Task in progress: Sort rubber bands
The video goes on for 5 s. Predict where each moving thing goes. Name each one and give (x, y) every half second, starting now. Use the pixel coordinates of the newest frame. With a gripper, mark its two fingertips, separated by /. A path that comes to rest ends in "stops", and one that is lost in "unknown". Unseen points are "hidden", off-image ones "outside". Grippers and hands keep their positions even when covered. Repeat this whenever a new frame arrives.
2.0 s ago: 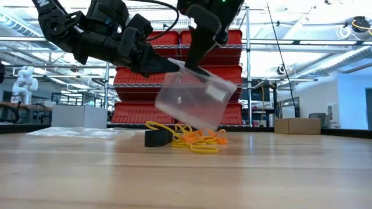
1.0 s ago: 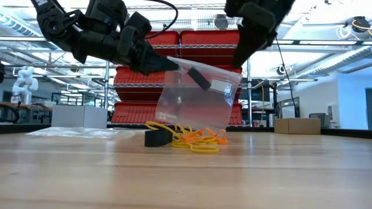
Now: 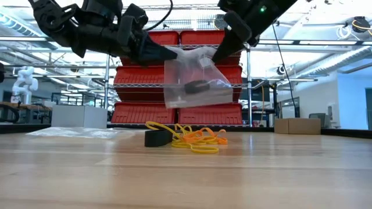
clear zip bag with label: (195, 80) (189, 88) (181, 97) (176, 102) (173, 106) (173, 107) (172, 107) (172, 106) (173, 106) (178, 101) (182, 98)
wide black rubber band: (197, 87) (181, 104) (172, 114) (170, 119) (169, 122) (169, 123) (169, 123) (169, 123) (169, 122) (172, 119) (174, 116)
wide black rubber band: (158, 138) (158, 138) (158, 138) (158, 138) (158, 138) (147, 131) (137, 102) (140, 44) (155, 18) (175, 25) (182, 44)
robot's left gripper: (175, 57)/(175, 56) (171, 63)/(171, 63) (163, 73)/(163, 73) (159, 81)/(159, 81) (157, 86)/(157, 86) (156, 86)/(156, 86) (156, 87)/(156, 87) (157, 86)/(157, 86) (157, 85)/(157, 85) (160, 78)/(160, 78) (162, 72)/(162, 72)
robot's right gripper: (213, 60)/(213, 60) (221, 49)/(223, 51) (206, 53)/(201, 59) (181, 100)/(170, 99) (163, 131)/(145, 125) (155, 147)/(146, 142) (122, 102)/(122, 102) (133, 30)/(133, 30) (150, 16)/(150, 16) (172, 19)/(172, 19) (178, 38)/(178, 38)

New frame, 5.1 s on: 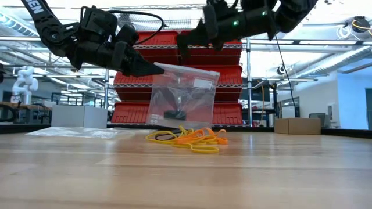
clear zip bag with label: (182, 97) (182, 97) (180, 97) (178, 98) (180, 98) (178, 101) (177, 103) stops
wide black rubber band: (175, 116) (174, 116) (173, 116) (172, 116) (172, 118) (172, 120) (171, 121) stops
wide black rubber band: (183, 48) (180, 62) (182, 72) (183, 88) (180, 111) (180, 114) (180, 115) (180, 116) stops
black rubber band: (169, 136) (169, 136) (169, 136) (169, 136) (169, 136) (169, 136) (169, 136) (169, 136) (177, 135) (199, 132) (217, 131)
robot's left gripper: (162, 72)/(162, 72) (162, 72)/(162, 72) (162, 72)/(162, 72) (162, 72)/(162, 72) (162, 74)/(162, 74) (161, 76)/(161, 76) (160, 79)/(160, 79) stops
robot's right gripper: (176, 43)/(176, 43) (173, 58)/(173, 58) (182, 80)/(183, 80) (176, 67)/(181, 69) (206, 70)/(208, 72) (184, 96)/(184, 98) (175, 116)/(175, 117) (176, 130)/(175, 131) (167, 123)/(167, 124) (186, 110)/(186, 110) (221, 132)/(221, 132)

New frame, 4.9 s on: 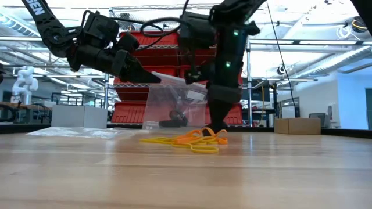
clear zip bag with label: (176, 105) (176, 105) (176, 105) (175, 105) (175, 105) (177, 103) (178, 101) (178, 100) (178, 100) (180, 98) (182, 95)
wide black rubber band: (178, 118) (178, 118) (178, 119) (178, 120) (177, 120) (179, 119) (180, 118) (179, 118) (180, 119) (182, 118) (184, 113)
black rubber band: (215, 130) (226, 134) (225, 134) (224, 134) (216, 122) (194, 91) (179, 72) (181, 79) (181, 89) (179, 98) (179, 95)
robot's left gripper: (159, 81)/(159, 81) (159, 81)/(159, 81) (159, 81)/(159, 81) (158, 83)/(158, 83) (158, 82)/(158, 82) (159, 78)/(159, 78) (160, 77)/(160, 77) (160, 76)/(160, 76) (160, 76)/(160, 76) (160, 77)/(160, 77) (161, 73)/(161, 73)
robot's right gripper: (216, 127)/(216, 127) (223, 138)/(223, 136) (227, 122)/(227, 117) (225, 139)/(226, 137) (223, 133)/(223, 133) (188, 60)/(188, 60) (184, 70)/(184, 70) (185, 79)/(185, 78) (183, 69)/(187, 68) (210, 65)/(210, 64) (227, 75)/(227, 75)

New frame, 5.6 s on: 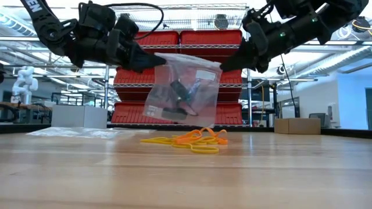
clear zip bag with label: (184, 90) (186, 83) (193, 81) (204, 83) (226, 81) (255, 99) (224, 116) (213, 131) stops
wide black rubber band: (174, 114) (180, 105) (191, 102) (207, 102) (231, 98) (264, 115) (238, 127) (218, 132) stops
wide black rubber band: (186, 107) (188, 101) (197, 98) (210, 97) (231, 93) (266, 109) (238, 123) (221, 130) stops
black rubber band: (180, 91) (182, 90) (189, 92) (201, 95) (222, 94) (256, 111) (230, 125) (213, 130) stops
robot's left gripper: (164, 61)/(164, 61) (166, 55)/(166, 55) (166, 60)/(166, 60) (166, 65)/(166, 62) (163, 72)/(166, 68) (161, 76)/(164, 73) (160, 78)/(163, 76) (159, 79)/(163, 77) (158, 83)/(161, 82) (157, 85)/(160, 84) (153, 107)/(160, 98)
robot's right gripper: (219, 67)/(222, 70) (214, 61)/(214, 61) (207, 43)/(207, 43) (209, 38)/(209, 38) (235, 41)/(235, 41) (254, 63)/(254, 63) (215, 98)/(216, 98) (199, 94)/(203, 94) (225, 123)/(225, 123) (229, 123)/(229, 123) (218, 96)/(218, 96)

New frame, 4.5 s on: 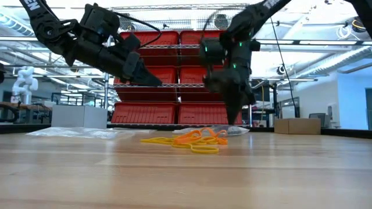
clear zip bag with label: (213, 131) (213, 131) (213, 131) (213, 131) (213, 131) (211, 130) (198, 131) (193, 131) stops
wide black rubber band: (220, 132) (220, 132) (220, 132) (220, 132) (221, 132) (219, 132) (204, 132) (198, 132) (195, 131) stops
wide black rubber band: (223, 130) (223, 130) (223, 130) (223, 130) (224, 130) (223, 130) (209, 131) (204, 131) (202, 131) stops
black rubber band: (214, 130) (214, 130) (214, 130) (214, 130) (215, 130) (213, 130) (199, 130) (194, 130) (191, 130) stops
robot's left gripper: (157, 85)/(160, 84) (153, 107)/(160, 98) (172, 107)/(169, 115) (190, 126)/(187, 137) (184, 100)/(185, 107) (160, 100)/(163, 98) (162, 96)/(163, 93) (161, 97)/(162, 93) (159, 100)/(160, 96) (148, 119)/(152, 113) (154, 129)/(161, 119)
robot's right gripper: (229, 123)/(229, 123) (218, 96)/(218, 96) (223, 98)/(223, 98) (227, 99)/(227, 99) (231, 108)/(231, 108) (246, 137)/(246, 137) (212, 115)/(212, 115) (225, 127)/(225, 127) (226, 140)/(226, 140) stops

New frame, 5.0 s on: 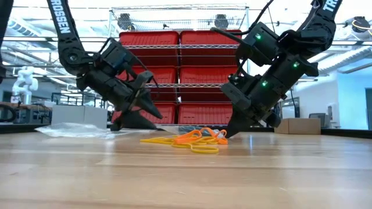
clear zip bag with label: (192, 131) (194, 131) (196, 118) (200, 107) (205, 101) (206, 100) (206, 100) (198, 102) (202, 104) (201, 102) (198, 102)
wide black rubber band: (192, 131) (193, 131) (192, 127) (194, 125) (200, 124) (201, 124) (201, 124) (183, 122) (190, 123) (187, 123) (184, 122)
wide black rubber band: (201, 131) (201, 131) (201, 124) (205, 119) (211, 116) (212, 116) (212, 116) (196, 118) (206, 118) (203, 118) (200, 117)
black rubber band: (189, 129) (190, 129) (188, 124) (190, 118) (194, 115) (195, 115) (194, 115) (181, 113) (188, 114) (185, 114) (183, 112)
empty clear plastic bag: (78, 131) (91, 130) (95, 131) stops
robot's left gripper: (154, 129)/(161, 119) (164, 131)/(169, 124) (175, 113)/(175, 113) (180, 85)/(180, 85) (183, 80)/(183, 80) (184, 79)/(184, 79) (183, 80)/(183, 80) (183, 80)/(183, 80) (184, 78)/(184, 77) (189, 69)/(190, 68) (190, 68)/(190, 68)
robot's right gripper: (227, 139)/(227, 139) (225, 138)/(225, 138) (223, 132)/(223, 132) (200, 61)/(201, 62) (194, 51)/(196, 54) (192, 63)/(194, 66) (190, 69)/(190, 71) (195, 73)/(195, 73) stops

